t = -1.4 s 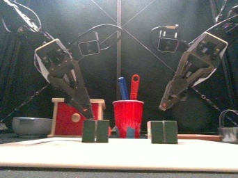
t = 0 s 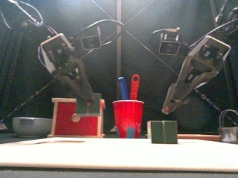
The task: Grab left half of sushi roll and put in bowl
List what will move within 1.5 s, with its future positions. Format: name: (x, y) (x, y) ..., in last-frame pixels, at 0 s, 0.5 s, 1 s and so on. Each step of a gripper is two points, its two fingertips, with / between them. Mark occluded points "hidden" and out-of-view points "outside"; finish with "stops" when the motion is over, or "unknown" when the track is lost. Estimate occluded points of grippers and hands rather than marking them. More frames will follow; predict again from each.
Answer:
dark green sushi roll half: (89, 105) (66, 96) (44, 88) (39, 104)
left gripper: (90, 104)/(93, 104) (69, 95)/(71, 95) (47, 85)/(48, 86) (41, 101)/(43, 101)
right gripper: (166, 114)/(163, 112) (165, 114)/(162, 113) (164, 115)/(161, 113) (160, 116)/(157, 115)

